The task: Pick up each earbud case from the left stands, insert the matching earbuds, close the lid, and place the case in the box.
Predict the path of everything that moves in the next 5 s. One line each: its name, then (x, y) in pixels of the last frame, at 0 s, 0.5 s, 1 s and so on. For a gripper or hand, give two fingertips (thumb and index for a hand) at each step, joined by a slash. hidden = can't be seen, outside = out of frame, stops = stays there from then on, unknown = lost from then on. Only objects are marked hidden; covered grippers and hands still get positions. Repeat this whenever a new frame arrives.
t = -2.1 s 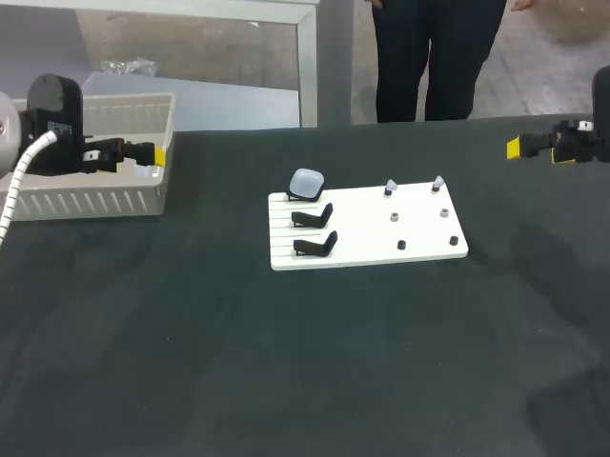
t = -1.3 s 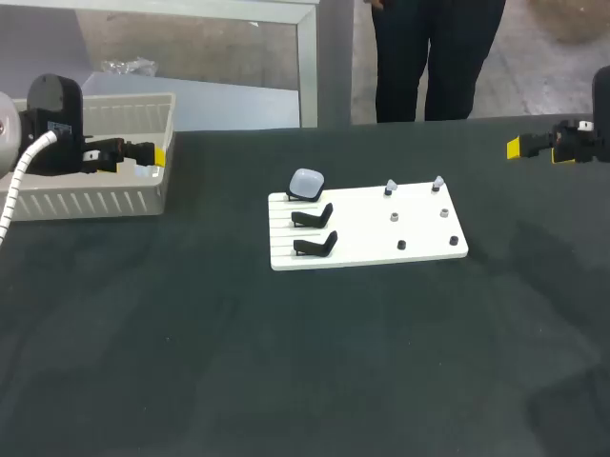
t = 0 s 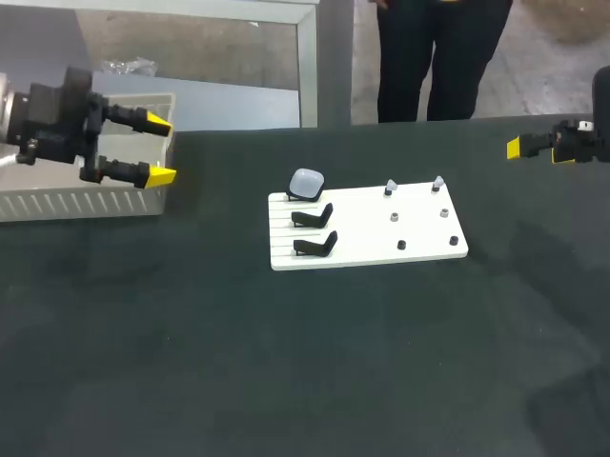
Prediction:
human hand on the left: (386, 8)/(373, 2) (395, 3)/(386, 1) (398, 3)/(391, 1) (400, 4)/(394, 2) (399, 4)/(394, 2) (399, 4)/(393, 2) stops
robot's left gripper: (170, 132)/(173, 174) (199, 146)/(189, 186) (238, 158)/(238, 196) (243, 162)/(247, 200) (269, 161)/(272, 199) (283, 162)/(285, 196) (298, 166)/(299, 200) (305, 171)/(306, 200) (309, 178)/(310, 198) (310, 182)/(310, 196) (310, 186)/(310, 195)

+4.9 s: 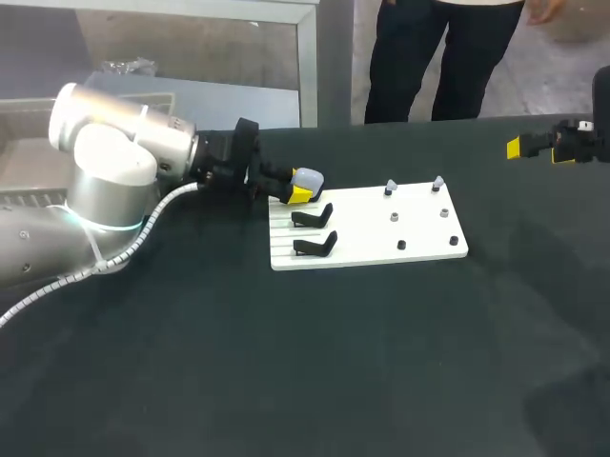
lavender earbud case: (307, 183) (304, 169) (310, 159) (322, 151) (333, 146) (339, 150) (340, 151) (322, 134) (306, 116) (298, 112) (299, 112)
human hand on the left: (395, 4)/(389, 2) (394, 3)/(388, 1) outside outside outside outside outside (321, 9)/(308, 11) (321, 13)/(308, 17) (332, 4)/(313, 23) (335, 8)/(315, 26)
human hand on the right: (531, 13)/(528, 23) (531, 13)/(528, 23) (523, 8)/(519, 17) (502, 2)/(498, 7) (484, 0)/(479, 2) (484, 0)/(479, 3) (480, 1)/(475, 5) (484, 1)/(479, 5) (485, 1)/(481, 7) outside outside
robot's left gripper: (310, 186)/(310, 195) (308, 172)/(308, 181) (311, 158)/(312, 168) (323, 151)/(325, 161) (336, 146)/(339, 158) (344, 152)/(346, 163) (344, 157)/(346, 168) (326, 139)/(328, 149) (313, 121)/(314, 130) (305, 117)/(306, 127) (306, 118)/(307, 128)
robot's right gripper: (512, 154)/(554, 158) (512, 154)/(554, 158) (485, 153)/(527, 154) (411, 157)/(451, 156) (368, 164)/(406, 160) (358, 162)/(394, 158) (360, 147)/(395, 143) (410, 157)/(447, 141) (444, 174)/(488, 152) (450, 181)/(496, 156) (441, 186)/(482, 162)

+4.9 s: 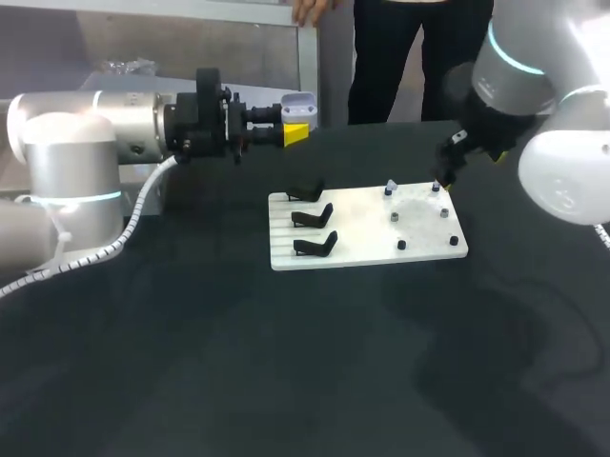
lavender earbud: (438, 183) (438, 183) (438, 183) (438, 183) (438, 183) hidden hidden (441, 161) (423, 156) (391, 148) (363, 135)
robot's right gripper: (446, 186)/(491, 159) (432, 187)/(456, 175) (428, 191)/(455, 179) (431, 190)/(454, 180) (434, 190)/(451, 183) (435, 190)/(450, 184) (438, 185)/(447, 181) (437, 162)/(447, 158) (436, 153)/(446, 149) (397, 142)/(408, 140) (361, 136)/(372, 138)

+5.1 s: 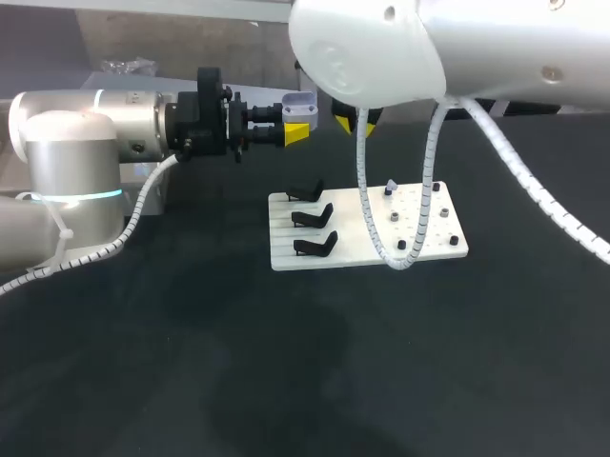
lavender earbud: (357, 129) (347, 123) (333, 112) (312, 97) (301, 98) (302, 102) (304, 104) (305, 106) stops
robot's right gripper: (356, 129)/(367, 132) (357, 125)/(368, 128) (341, 119)/(352, 121) (308, 93)/(318, 96) (299, 96)/(309, 99) (304, 100)/(314, 102) (305, 104)/(315, 106) (305, 107)/(314, 109) (305, 111)/(315, 113) (298, 109)/(320, 114) (281, 77)/(314, 83)

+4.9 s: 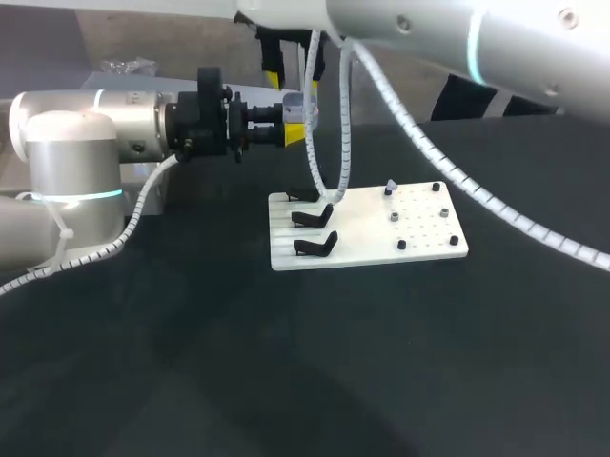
robot's right gripper: (284, 86)/(308, 91) (288, 84)/(354, 88) (323, 102)/(391, 107) (336, 104)/(402, 114) (372, 130)/(432, 144) (366, 167)/(421, 179) (370, 180)/(422, 192) (372, 185)/(415, 195) (379, 186)/(406, 192) (383, 187)/(405, 193) (386, 190)/(404, 195)

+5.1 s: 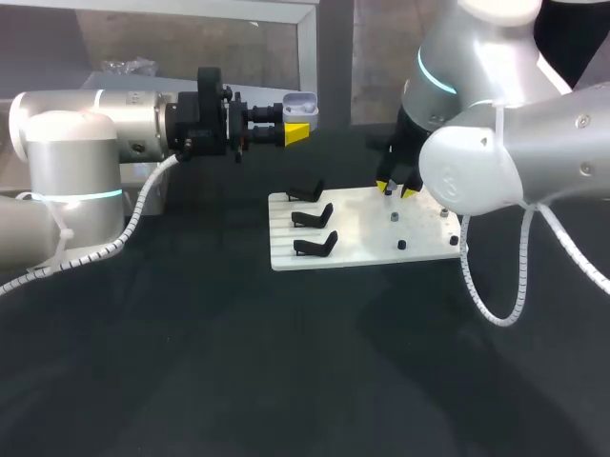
lavender earbud: (391, 186) (391, 186) (391, 186) (393, 174) (382, 149) (343, 108) (311, 92) (297, 98) (297, 102) stops
robot's right gripper: (386, 190)/(403, 195) (387, 191)/(400, 194) (389, 192)/(398, 194) (390, 171)/(399, 173) (375, 147)/(385, 147) (337, 100)/(348, 97) (299, 91)/(309, 87) (288, 99)/(297, 96) (292, 104)/(301, 101) stops

